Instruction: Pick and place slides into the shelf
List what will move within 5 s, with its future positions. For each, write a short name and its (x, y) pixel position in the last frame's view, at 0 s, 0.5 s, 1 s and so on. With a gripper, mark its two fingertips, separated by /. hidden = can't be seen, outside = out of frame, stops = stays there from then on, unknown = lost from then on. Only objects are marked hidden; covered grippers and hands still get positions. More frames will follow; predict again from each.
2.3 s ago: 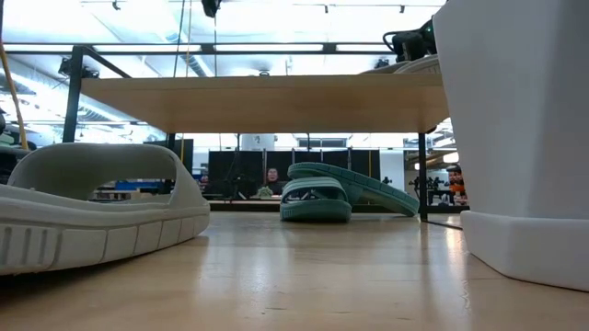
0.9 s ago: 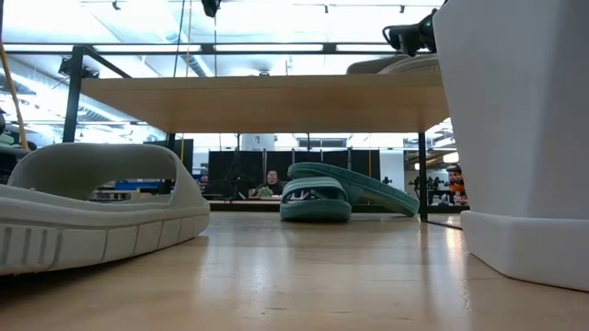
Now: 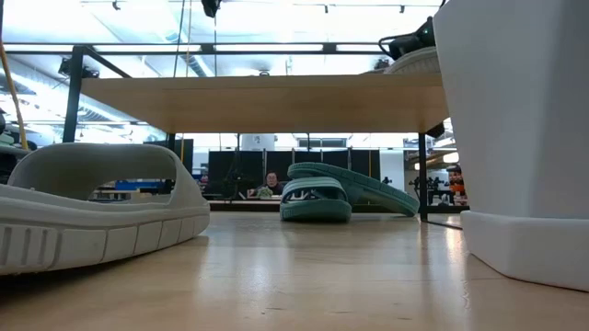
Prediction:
right gripper: (429, 86)/(433, 75) (431, 86)/(435, 75) (429, 83)/(432, 69) (421, 73)/(421, 56) (415, 59)/(410, 43) (415, 54)/(406, 39) (417, 54)/(407, 40) (412, 44)/(409, 25) (418, 31)/(424, 7) (421, 27)/(428, 2) (425, 27)/(432, 1)

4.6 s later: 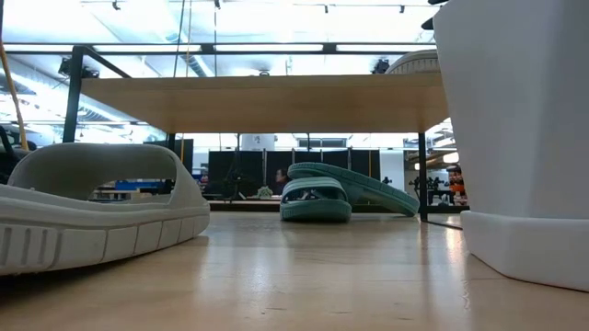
white slide sandal: (74, 210) (74, 210) (74, 210) (74, 210) (74, 210) (74, 213) (77, 215) (83, 215) (101, 75) (191, 0) (225, 0)

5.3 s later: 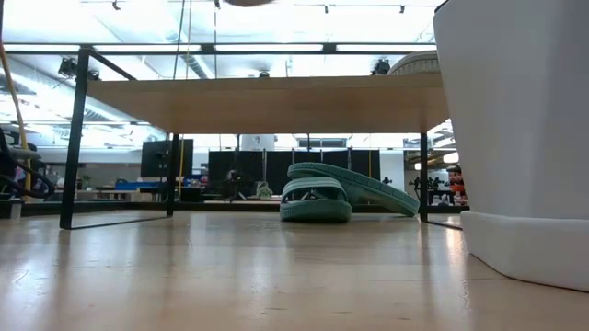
white slide sandal: (245, 0) (288, 3) (300, 20) (308, 44) (316, 57) (317, 63) (320, 68) (321, 68) (322, 68) (326, 70) (331, 68)
left gripper: outside outside (274, 33)/(280, 22) (281, 57)/(284, 46) (287, 72)/(289, 60) (285, 77)/(288, 64) (286, 81)/(290, 70) (287, 81)/(292, 71) (288, 81)/(293, 71) (291, 83)/(295, 75) (292, 85)/(302, 73)

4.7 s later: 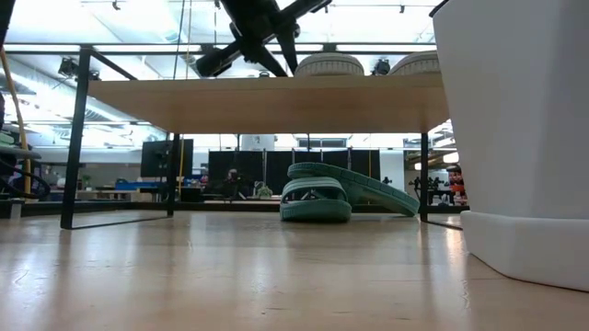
left gripper: (293, 85)/(297, 78) (291, 85)/(306, 69) (281, 82)/(297, 69) (271, 80)/(288, 69) (243, 68)/(257, 61) (216, 56)/(226, 53) (223, 68)/(231, 65) (247, 103)/(258, 94) (255, 146)/(269, 131) (269, 167)/(280, 150) (284, 170)/(292, 153)
right gripper: outside outside outside outside outside (405, 64)/(398, 61) (397, 73)/(390, 68) (390, 86)/(382, 80) (383, 86)/(375, 80) (378, 83)/(369, 78) (385, 88)/(377, 83)

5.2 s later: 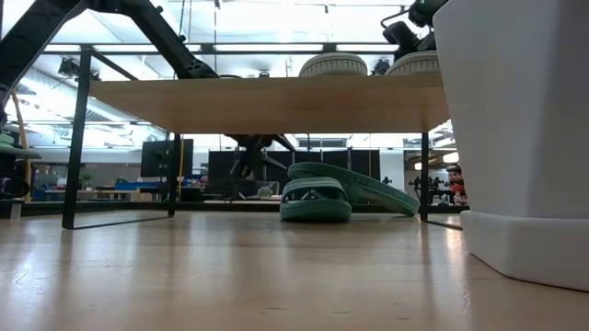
left gripper: (288, 170)/(296, 153) (292, 174)/(301, 156) (284, 185)/(294, 165) (291, 185)/(301, 166) (290, 188)/(300, 173) (294, 188)/(299, 177) (294, 182)/(298, 172) (296, 179)/(300, 171) (299, 180)/(303, 171) stops

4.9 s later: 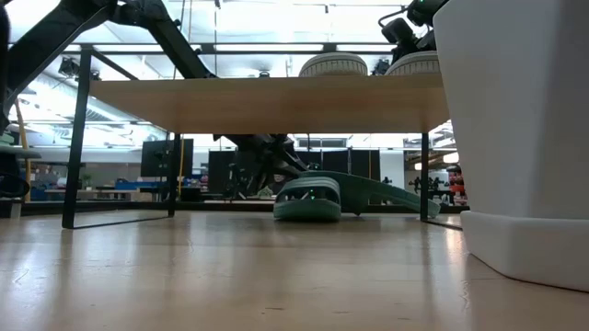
green slide sandal: (364, 192) (341, 181) (306, 143) (291, 24) (283, 0) (284, 1) (284, 2) (282, 2) hidden hidden hidden
left gripper: (304, 180)/(308, 171) (291, 160)/(296, 153) (275, 121)/(279, 113) (256, 17)/(258, 9) (236, 0)/(237, 0) (235, 2)/(237, 0) (234, 3)/(236, 0) (233, 3)/(235, 0) outside outside outside
right gripper: (387, 90)/(379, 84) (387, 90)/(379, 84) (387, 90)/(379, 84) (381, 82)/(371, 75) (393, 38)/(388, 19) outside outside outside outside outside outside

